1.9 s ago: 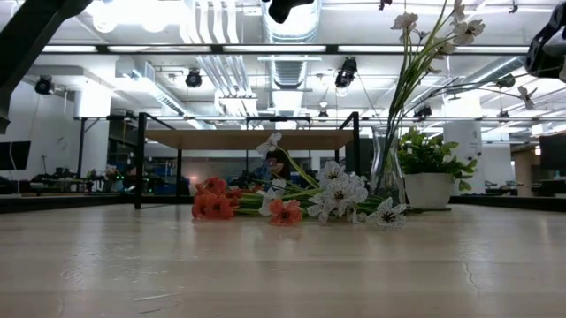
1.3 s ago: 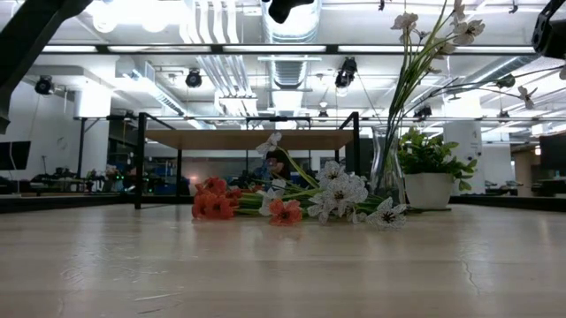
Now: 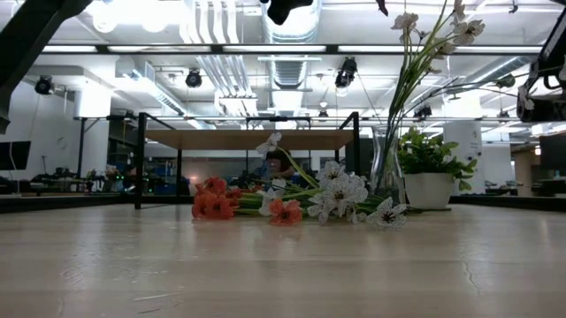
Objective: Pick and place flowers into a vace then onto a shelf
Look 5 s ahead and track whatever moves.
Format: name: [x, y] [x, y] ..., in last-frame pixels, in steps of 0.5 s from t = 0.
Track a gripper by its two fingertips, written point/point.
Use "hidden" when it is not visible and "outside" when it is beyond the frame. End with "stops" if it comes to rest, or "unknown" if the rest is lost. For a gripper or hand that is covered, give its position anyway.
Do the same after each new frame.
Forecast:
robot's left gripper: outside outside outside outside outside outside outside outside [191, 4]/outside [186, 17]/[188, 13] [193, 60]/[194, 58]

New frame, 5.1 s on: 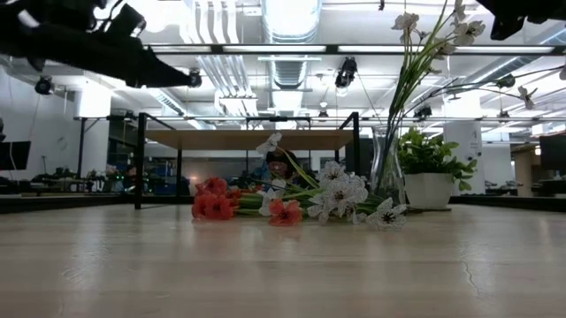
robot's left gripper: [190, 63]/[192, 61] [189, 68]/[193, 67] [206, 105]/[208, 106] [229, 115]/[231, 116] [234, 94]/[232, 91] [255, 105]/[250, 102] [287, 99]/[282, 96] [320, 101]/[320, 93] [349, 140]/[353, 136] [373, 137]/[382, 134] [367, 184]/[376, 193]

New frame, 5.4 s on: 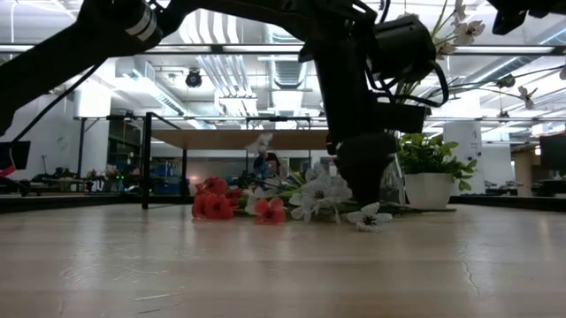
white flower bouquet: [333, 194] [324, 194] [311, 190] [293, 163] [270, 111] [252, 57] [240, 23] [231, 10] [226, 7] [223, 4] [221, 3]
robot's left gripper: [365, 188]/[372, 198] [355, 190]/[356, 197] [342, 192]/[342, 195] [335, 151]/[335, 151] [299, 104]/[299, 104] [281, 38]/[281, 38] [271, 9]/[271, 9] outside outside outside outside

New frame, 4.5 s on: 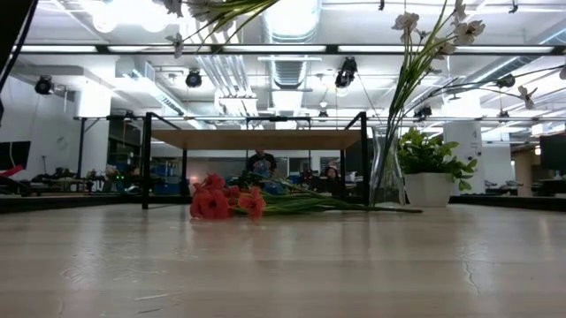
robot's left gripper: outside outside outside outside outside outside outside outside [138, 3]/outside [140, 28]/[137, 24] [141, 38]/[137, 34]

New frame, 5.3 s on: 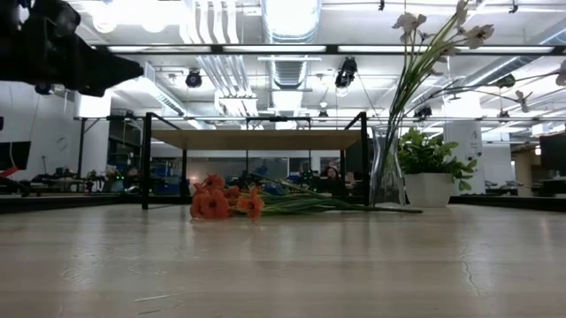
robot's left gripper: [142, 57]/[139, 53] [139, 59]/[132, 54] [140, 65]/[134, 60] [142, 68]/[137, 64] [144, 71]/[140, 66] [144, 72]/[140, 68] [144, 73]/[140, 69] [144, 73]/[140, 69] [145, 67]/[141, 61] outside outside

